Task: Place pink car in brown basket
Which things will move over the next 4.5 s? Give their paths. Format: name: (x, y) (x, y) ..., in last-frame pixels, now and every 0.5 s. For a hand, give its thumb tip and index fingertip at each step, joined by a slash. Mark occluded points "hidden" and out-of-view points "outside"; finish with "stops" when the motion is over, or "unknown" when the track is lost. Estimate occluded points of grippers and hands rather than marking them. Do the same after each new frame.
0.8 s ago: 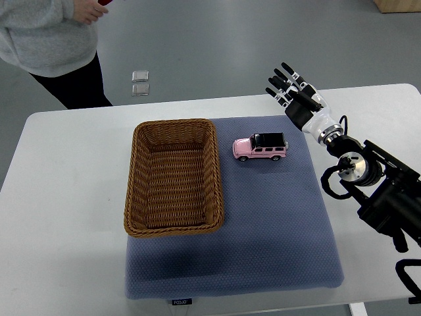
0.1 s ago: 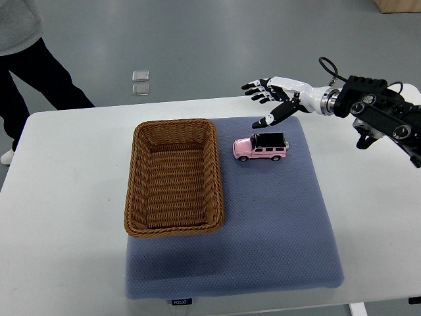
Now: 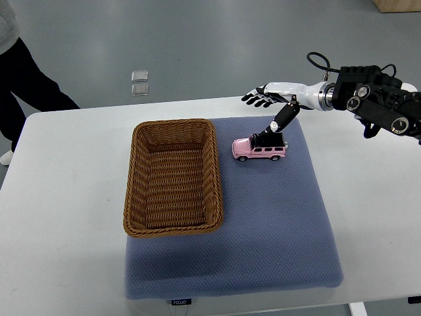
pink toy car: (260, 147) (261, 147) (261, 147) (274, 134) (246, 104) (174, 127) (192, 139) (193, 141) (185, 143) (177, 146)
five-fingered robot hand: (266, 132)/(242, 99) (262, 153)/(239, 122) (265, 159)/(246, 134) (276, 143)/(262, 122) (248, 111)/(233, 89) (177, 133)/(160, 112) (193, 147)/(180, 124) (199, 147)/(183, 123) (214, 114)/(214, 89) (230, 81)/(244, 54)

